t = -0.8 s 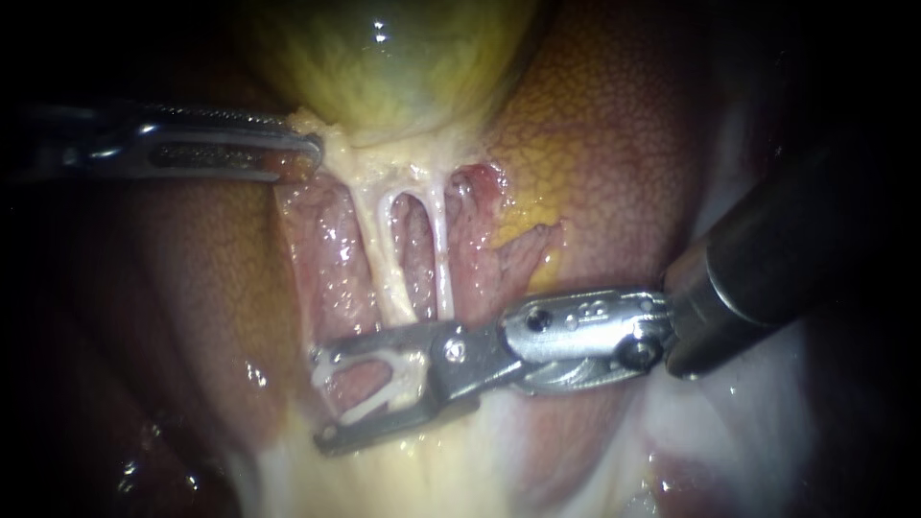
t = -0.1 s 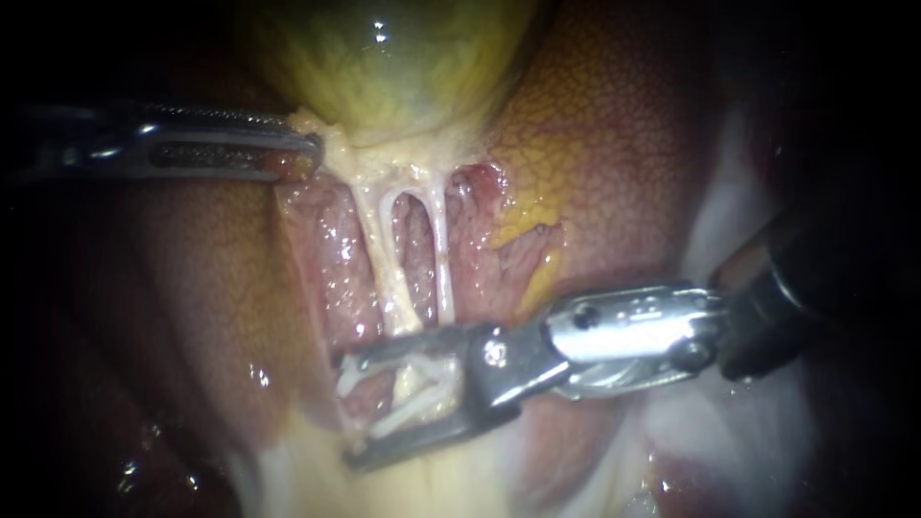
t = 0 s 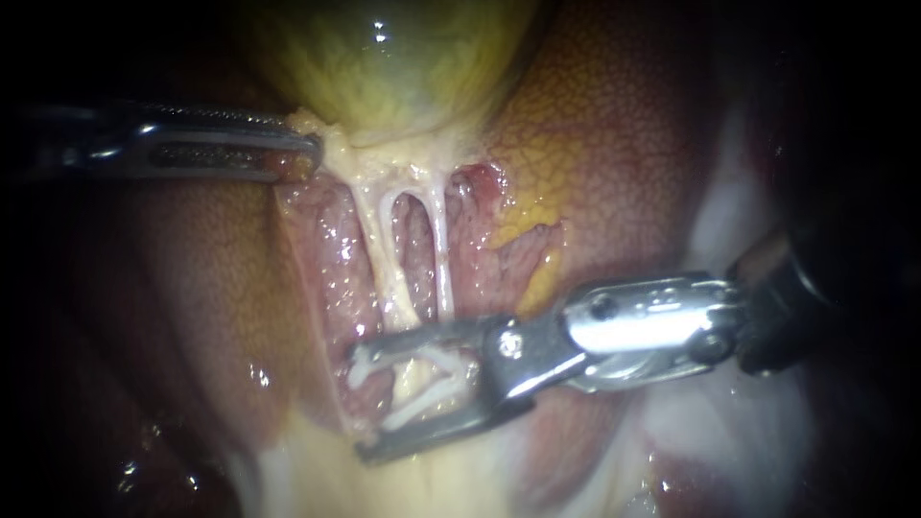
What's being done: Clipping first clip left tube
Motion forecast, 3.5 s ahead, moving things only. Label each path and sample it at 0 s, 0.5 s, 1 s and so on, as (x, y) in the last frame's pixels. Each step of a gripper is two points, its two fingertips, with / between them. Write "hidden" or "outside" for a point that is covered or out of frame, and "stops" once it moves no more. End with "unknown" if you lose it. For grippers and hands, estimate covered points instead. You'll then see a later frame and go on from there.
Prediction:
white surgical clip: (414, 384) (452, 348) (479, 319) (466, 317) (453, 315) (434, 344) (415, 374) (403, 391)
right gripper: (354, 351)/(361, 453) (395, 318)/(404, 416) (425, 290)/(435, 385) (416, 288)/(422, 379) (406, 285)/(409, 374) (380, 332)/(386, 399) (354, 379)/(363, 424) (338, 407)/(350, 439)

